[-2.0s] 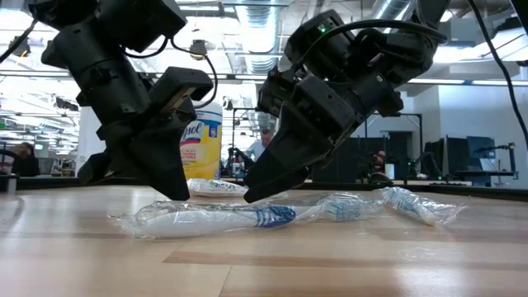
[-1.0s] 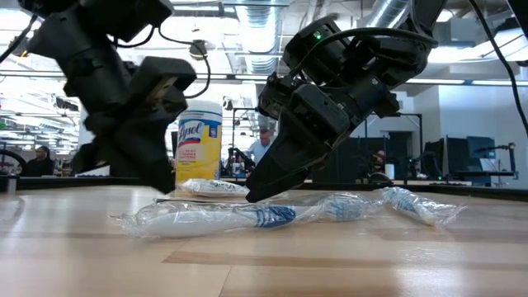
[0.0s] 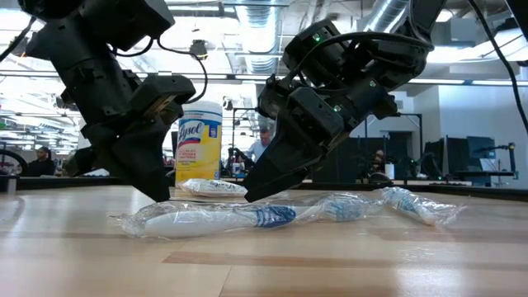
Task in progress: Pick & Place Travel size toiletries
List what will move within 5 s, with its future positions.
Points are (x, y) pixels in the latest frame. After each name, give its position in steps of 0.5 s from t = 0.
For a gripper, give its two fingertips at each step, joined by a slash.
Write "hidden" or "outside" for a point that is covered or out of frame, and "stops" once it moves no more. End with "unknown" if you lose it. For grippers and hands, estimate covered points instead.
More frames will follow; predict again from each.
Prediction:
flat dark sachet: (211, 201) (211, 201) (213, 201) (214, 201) (214, 201) (216, 201) (217, 201) (217, 201) (219, 201) (220, 201) (225, 201)
robot's left gripper: (166, 202)/(166, 202) (175, 199)/(175, 199) (174, 202)/(174, 202) (184, 190)/(184, 190) (181, 199)/(181, 199) (183, 200)/(183, 200) (181, 201)/(181, 201) (184, 202)/(184, 202) (200, 189)/(200, 189) (193, 203)/(193, 203) (192, 220)/(192, 220)

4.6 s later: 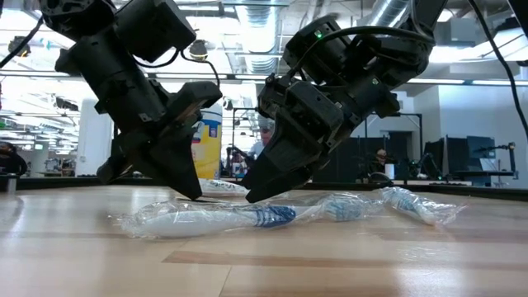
robot's left gripper: (191, 207)/(191, 207) (196, 214)/(196, 214) (213, 183)/(213, 183) (212, 183)/(212, 183) (198, 195)/(198, 195) (193, 206)/(193, 206) (199, 195)/(199, 195) (201, 199)/(201, 199) (203, 192)/(203, 192) (207, 185)/(207, 185) (197, 192)/(197, 192)

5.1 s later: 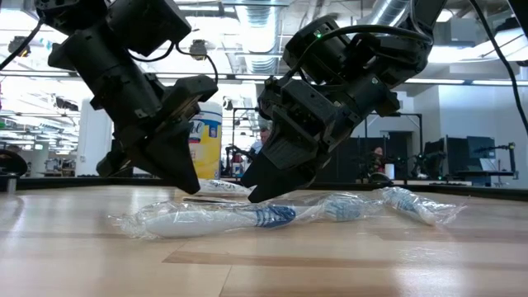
flat dark sachet: (228, 200) (229, 200) (229, 200) (229, 200) (231, 199) (235, 196) (239, 193) (239, 192) (236, 197) (233, 200) (233, 200)
robot's left gripper: (196, 193)/(196, 193) (192, 202)/(192, 202) (200, 192)/(200, 192) (204, 191)/(204, 191) (196, 197)/(196, 197) (196, 201)/(196, 201) (212, 190)/(212, 190) (203, 205)/(203, 205) (213, 188)/(213, 188) (210, 188)/(210, 188) (221, 179)/(221, 179)
robot's right gripper: (243, 190)/(252, 205) (243, 189)/(252, 205) (243, 190)/(253, 205) (243, 190)/(252, 205) (243, 190)/(252, 205) (243, 190)/(252, 205) (244, 191)/(253, 206) (244, 191)/(253, 206) (247, 194)/(258, 210) (238, 184)/(258, 207) (276, 92)/(283, 119)

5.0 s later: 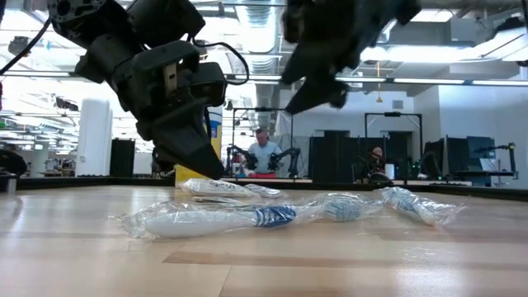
flat dark sachet: (233, 200) (236, 200) (267, 200) (277, 200) (279, 200) (299, 200) (335, 200) (356, 200) stops
robot's left gripper: (221, 178)/(221, 178) (271, 199)/(271, 199) (290, 212)/(290, 212) (306, 155)/(306, 155) (308, 172)/(308, 172) (338, 195)/(338, 195) (325, 202)/(325, 202) (341, 162)/(341, 162) (338, 170)/(338, 170) (338, 182)/(338, 182) (342, 180)/(342, 180)
robot's right gripper: (282, 87)/(288, 114) (374, 87)/(374, 90) (385, 99)/(385, 99) (364, 94)/(364, 95) (355, 91)/(355, 91) (344, 79)/(344, 79) (368, 110)/(368, 110) (372, 141)/(372, 141) (386, 134)/(386, 134) (399, 160)/(398, 167) (407, 157)/(405, 176)

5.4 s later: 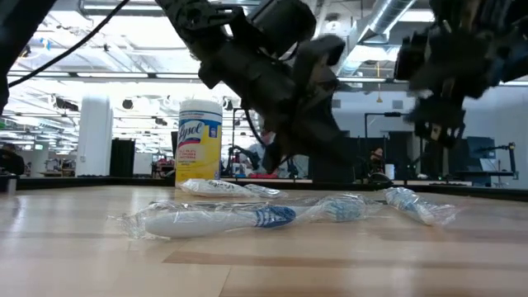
wrapped blue and white toothbrush: (248, 216) (248, 216) (248, 216) (257, 196) (274, 163) (290, 130) (302, 64) (305, 62) (308, 61) (308, 41) (309, 37)
robot's left gripper: (352, 165)/(352, 165) (298, 131)/(298, 131) (249, 146)/(252, 132) (240, 167)/(252, 156) (202, 254)/(209, 261) (244, 145)/(244, 144) (264, 74)/(264, 72) (268, 79)/(268, 78) (277, 77)/(277, 75) (280, 48)/(280, 46) (279, 54)/(279, 53)
robot's right gripper: (407, 94)/(404, 123) (382, 21)/(379, 47) (372, 22)/(370, 46) (372, 19)/(370, 43) (375, 27)/(372, 50) outside/(373, 7) outside (340, 1)/(324, 47) (348, 31)/(333, 68) (342, 26)/(329, 64) (338, 37)/(333, 54)

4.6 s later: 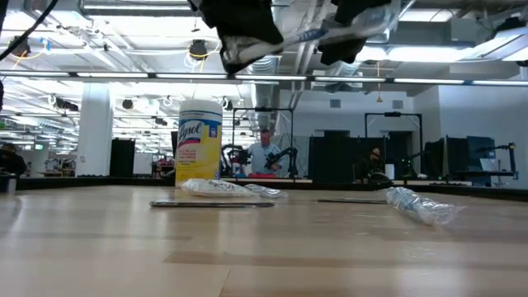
wrapped blue and white toothbrush: (309, 37) (309, 37) (285, 14) hidden hidden hidden hidden hidden hidden hidden hidden
robot's left gripper: (278, 52)/(278, 51) (278, 53)/(278, 52) (276, 18)/outside outside outside outside outside outside outside outside outside
robot's right gripper: (340, 24)/(327, 63) (336, 42)/(334, 50) (310, 29)/(309, 33) outside outside outside outside outside outside outside outside

